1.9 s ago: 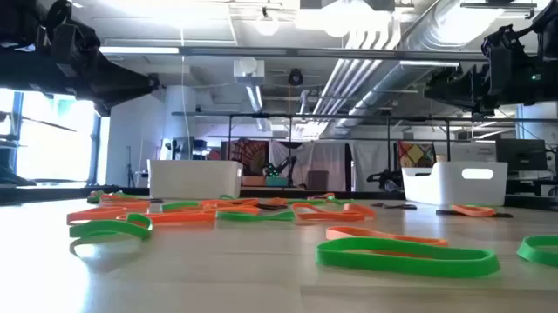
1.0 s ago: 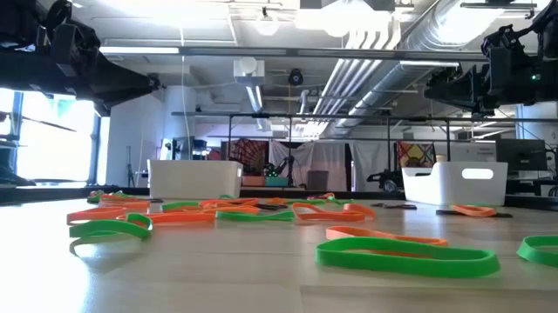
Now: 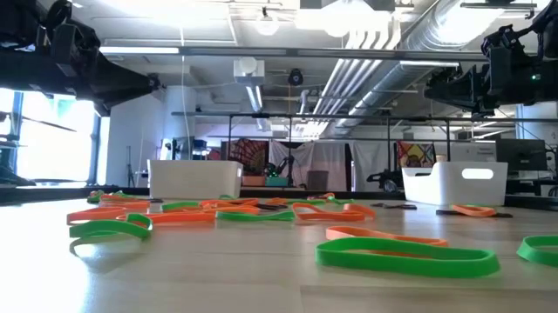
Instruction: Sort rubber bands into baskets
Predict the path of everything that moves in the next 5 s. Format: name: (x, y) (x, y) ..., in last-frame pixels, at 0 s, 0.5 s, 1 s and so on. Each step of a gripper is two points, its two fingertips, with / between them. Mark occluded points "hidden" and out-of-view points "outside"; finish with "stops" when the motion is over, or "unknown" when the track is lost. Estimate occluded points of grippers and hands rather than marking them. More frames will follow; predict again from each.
robot's left gripper: (152, 89)/(150, 82) (152, 88)/(150, 82) (153, 85)/(152, 79) (153, 89)/(153, 83) (156, 104)/(156, 104) (147, 132)/(147, 132) (143, 145)/(143, 145) (160, 125)/(160, 125) (164, 118)/(164, 118) (168, 113)/(168, 112) (181, 108)/(181, 108)

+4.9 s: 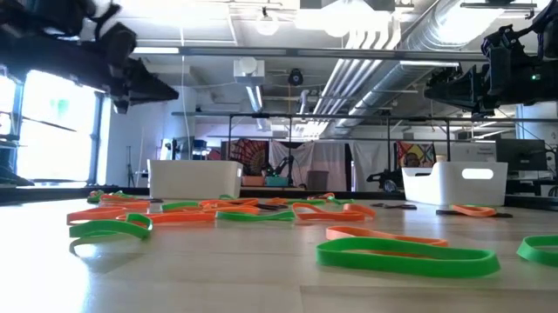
black rubber band: (150, 200) (150, 200) (150, 200) (150, 200) (151, 200) (156, 178) (164, 127) (171, 85) hidden hidden hidden
robot's left gripper: (180, 98)/(180, 98) (174, 150)/(176, 148) (136, 186)/(146, 185) (142, 201)/(152, 200) (139, 207)/(140, 207) (175, 163)/(175, 163) (196, 95)/(196, 95) outside outside outside outside

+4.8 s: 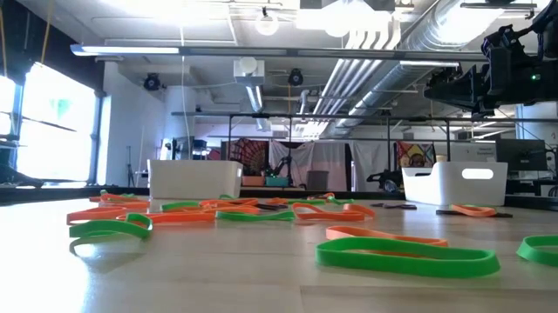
robot's left gripper: outside outside outside (27, 108)/(18, 98) (123, 133)/(125, 129) (128, 169)/(125, 168) (128, 195)/(123, 195) (121, 199)/(120, 199) (160, 158)/(160, 158) (207, 132)/(207, 132) (204, 158)/(204, 158)

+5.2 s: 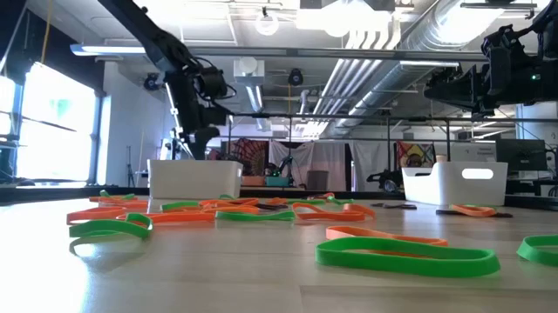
orange rubber band: (322, 197) (322, 197) (322, 197) (322, 197) (322, 197) (322, 197) (322, 197) (322, 197) (322, 197) (323, 190) (328, 173)
black rubber band: (319, 199) (319, 199) (319, 199) (319, 199) (319, 199) (319, 199) (319, 199) (319, 199) (319, 199) (320, 196) (323, 187)
robot's left gripper: (203, 167)/(203, 167) (205, 172)/(207, 173) (216, 154)/(220, 155) (237, 117)/(238, 116) (248, 99)/(248, 99) (249, 95)/(249, 95) (246, 94)/(246, 94) (246, 96)/(246, 96) (248, 91)/(248, 91) (246, 99)/(246, 98) (246, 99)/(246, 99)
robot's right gripper: (425, 96)/(425, 96) (425, 96)/(425, 96) (425, 96)/(425, 96) (425, 94)/(425, 94) (422, 83)/(422, 83) (403, 91)/(403, 95) (366, 95)/(369, 100) (334, 136)/(338, 139) (330, 178)/(336, 178) (326, 200)/(331, 199) (332, 171)/(332, 171)

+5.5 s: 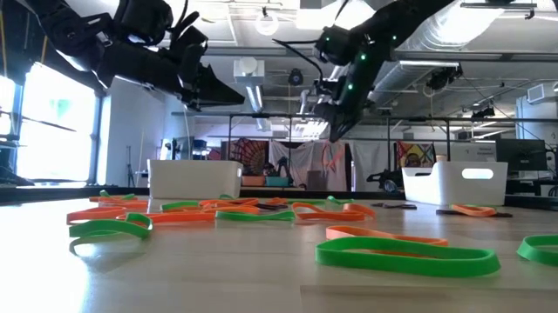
orange rubber band: (332, 156) (331, 176) (335, 163) (331, 164) (330, 183) (317, 176) (312, 158) (305, 127) (307, 117) (310, 114) (312, 131)
black rubber band: (326, 178) (323, 192) (330, 181) (326, 181) (319, 194) (303, 191) (303, 177) (301, 154) (299, 147) (291, 145) (278, 151)
robot's left gripper: (245, 100)/(245, 100) (245, 102)/(245, 102) (244, 103)/(244, 103) (242, 107)/(242, 107) (238, 117)/(238, 117) (273, 143)/(273, 143) (294, 141)/(296, 141) (287, 140)/(298, 139) (284, 136)/(294, 136) (276, 125)/(276, 126) (267, 124)/(267, 124)
robot's right gripper: (333, 143)/(333, 143) (336, 174)/(336, 174) (348, 146)/(348, 146) (322, 135)/(322, 135) (338, 170)/(338, 170) (321, 161)/(321, 161) (313, 141)/(313, 141) (304, 106)/(304, 106) (299, 94)/(299, 94) (317, 112)/(317, 112) (324, 136)/(324, 136)

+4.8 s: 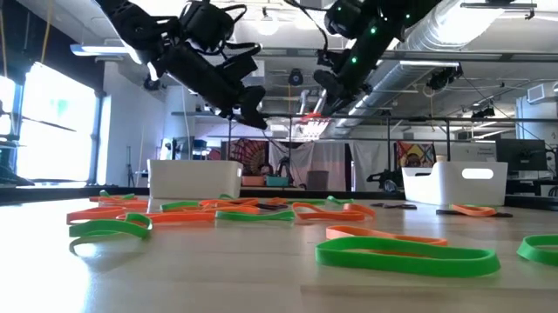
orange rubber band: (314, 117) (310, 150) (312, 158) (314, 165) (324, 167) (368, 150) (411, 140) (442, 160) hidden hidden hidden
black rubber band: (279, 150) (276, 152) (275, 170) (273, 189) (271, 203) stops
robot's left gripper: (266, 126)/(266, 126) (264, 128)/(264, 128) (265, 142)/(265, 142) (263, 140)/(263, 140) (263, 135)/(269, 135) (276, 122)/(278, 122) (286, 112)/(287, 112) (280, 106)/(281, 105) (240, 112)/(240, 112) (246, 126)/(246, 126) (236, 166)/(239, 166)
robot's right gripper: (324, 119)/(324, 119) (322, 151)/(322, 151) (328, 173)/(328, 173) (325, 172)/(325, 172) (314, 149)/(314, 149) (334, 146)/(334, 146) (429, 127)/(429, 127) (457, 166)/(457, 166) (445, 152)/(455, 151) (405, 132)/(409, 133) (393, 126)/(396, 128)

